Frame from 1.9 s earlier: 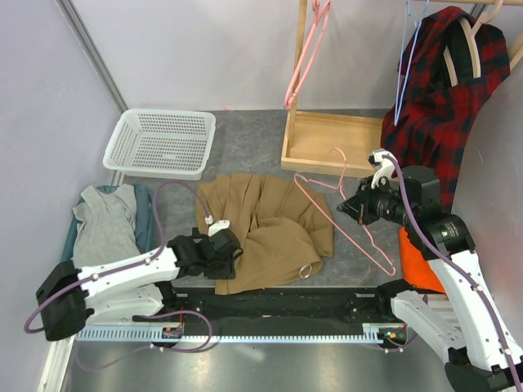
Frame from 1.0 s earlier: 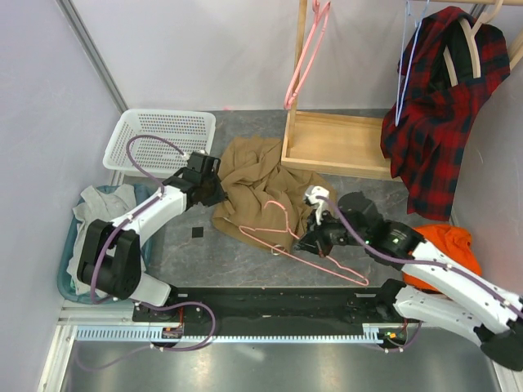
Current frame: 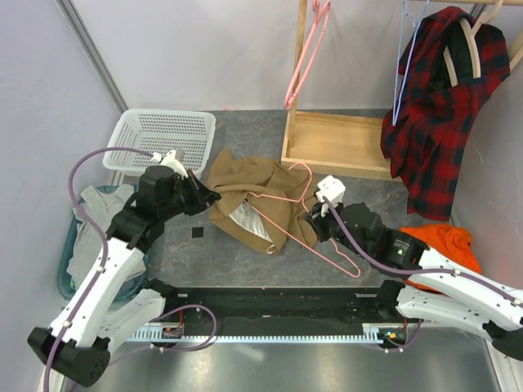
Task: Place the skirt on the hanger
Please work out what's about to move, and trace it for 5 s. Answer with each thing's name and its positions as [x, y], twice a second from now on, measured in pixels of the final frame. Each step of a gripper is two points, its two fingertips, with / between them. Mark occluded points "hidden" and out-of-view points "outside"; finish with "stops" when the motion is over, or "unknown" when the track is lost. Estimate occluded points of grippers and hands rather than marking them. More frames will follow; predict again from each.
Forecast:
brown pleated skirt: [262, 201] [256, 207] [252, 211] [253, 211] [254, 212] [255, 212] [254, 212] [254, 211] [256, 209] stops
pink wire hanger: [304, 220] [295, 222] [287, 224] [280, 222] [278, 211] [276, 210] [277, 215] stops
robot's left gripper: [219, 195]/[219, 195] [222, 201]/[222, 201] [225, 185]/[225, 185] [221, 190]/[221, 190] [206, 195]/[219, 190] [235, 212]/[245, 213] [215, 205]/[224, 205] [215, 195]/[228, 194] [215, 188]/[224, 186] [203, 187]/[215, 184] [204, 189]/[212, 187]
robot's right gripper: [305, 214]/[305, 214] [300, 215]/[300, 215] [288, 224]/[288, 224] [283, 221]/[283, 221] [279, 207]/[279, 207] [273, 205]/[273, 205] [276, 211]/[276, 211] [280, 212]/[280, 212] [282, 214]/[282, 214] [285, 210]/[285, 210] [282, 208]/[282, 208]

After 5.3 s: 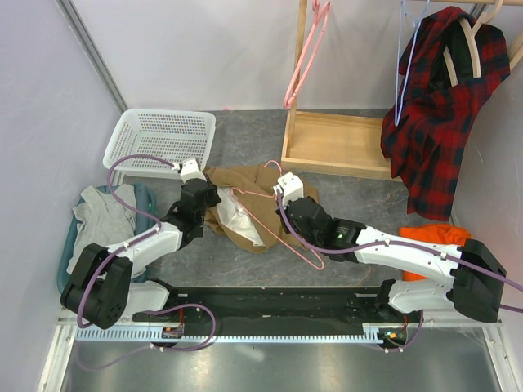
pink wire hanger: [276, 215] [276, 216] [276, 216] [275, 215] [275, 216] [277, 213] [276, 213] [275, 213] [274, 220] [268, 212] [264, 215]

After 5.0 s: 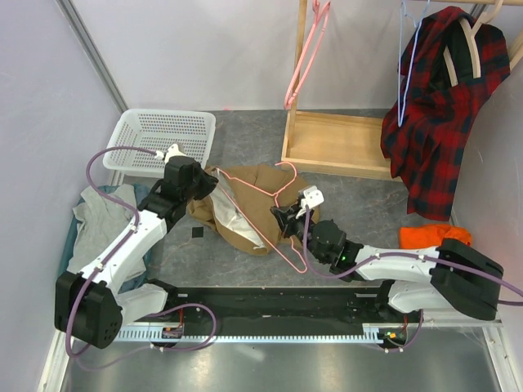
pink wire hanger: [264, 215] [260, 216] [261, 220] [266, 225] [266, 225] [263, 223] [261, 216] [254, 210] [251, 208] [253, 205] [258, 202]
robot's left gripper: [216, 179]/[216, 179] [219, 173]/[219, 173] [212, 172]/[212, 172] [211, 176]/[211, 176] [211, 177]/[211, 177] [212, 177]/[212, 177] [212, 174]/[212, 174] [219, 174]/[219, 174] [220, 177]/[226, 174] [210, 180]/[227, 174] [225, 164]/[240, 177]
robot's right gripper: [273, 207]/[273, 207] [267, 210]/[267, 210] [270, 215]/[270, 215] [277, 221]/[277, 221] [277, 222]/[277, 222] [271, 220]/[271, 220] [271, 211]/[271, 211] [260, 206]/[260, 206] [259, 204]/[259, 204] [261, 201]/[261, 201] [274, 192]/[274, 192]

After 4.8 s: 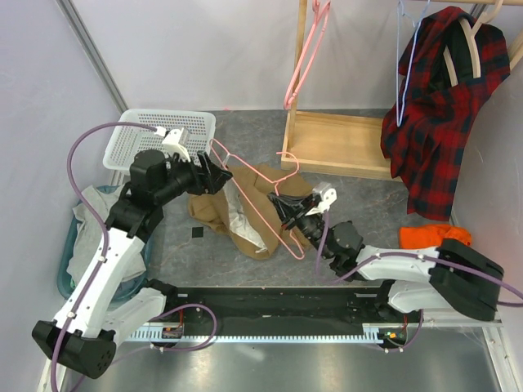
pink wire hanger: [259, 196] [258, 209] [256, 216] [253, 215] [243, 197] [239, 175] [239, 171] [239, 174] [239, 177] stops
robot's left gripper: [212, 171]/[231, 173] [240, 162]/[248, 183] [261, 197]/[261, 210] [269, 208]/[269, 208] [257, 187]/[257, 187] [248, 159]/[248, 159] [247, 159]/[247, 159] [249, 165]/[249, 165] [248, 166]/[248, 166] stops
robot's right gripper: [270, 193]/[270, 193] [267, 205]/[267, 205] [263, 218]/[263, 218] [266, 217]/[267, 214] [282, 200]/[295, 190] [275, 267]/[279, 261] [273, 281]/[276, 275] [263, 268]/[266, 263] [272, 266]/[275, 261] [272, 273]/[275, 267] [273, 267]/[273, 267]

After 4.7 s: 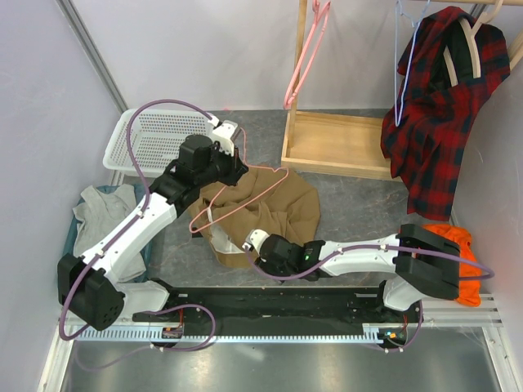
robot's right gripper: [272, 274]/[277, 265] [277, 265]/[277, 265] [274, 256]/[274, 256] [270, 267]/[273, 262] [272, 268]/[275, 264] [269, 264]/[274, 260] [272, 261]/[272, 261] [275, 261]/[277, 260] [276, 261]/[276, 261] [289, 220]/[289, 220] [272, 242]/[285, 233]

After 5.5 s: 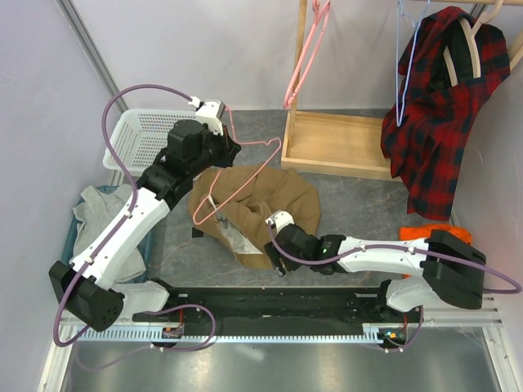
pink wire hanger: [235, 165] [231, 175] [223, 182] [229, 192] [236, 210] [239, 208] [241, 210] [241, 211] [242, 212] [243, 220] [243, 226]
robot's left gripper: [240, 146]/[240, 146] [236, 158]/[236, 158] [222, 158]/[222, 158] [226, 166]/[226, 166] [237, 191]/[237, 191] [237, 187]/[237, 187] [241, 190]/[241, 190] [241, 192]/[241, 192] [241, 193]/[241, 193] [246, 203]/[246, 203] [245, 209]/[245, 209]
robot's right gripper: [275, 264]/[291, 252] [290, 242]/[290, 242] [296, 196]/[296, 196] [284, 189]/[284, 189] [281, 206]/[283, 206] [289, 206]/[298, 205] [295, 218]/[301, 218] [292, 220]/[294, 220] [297, 215]/[297, 215] [300, 200]/[300, 200] [305, 201]/[305, 201]

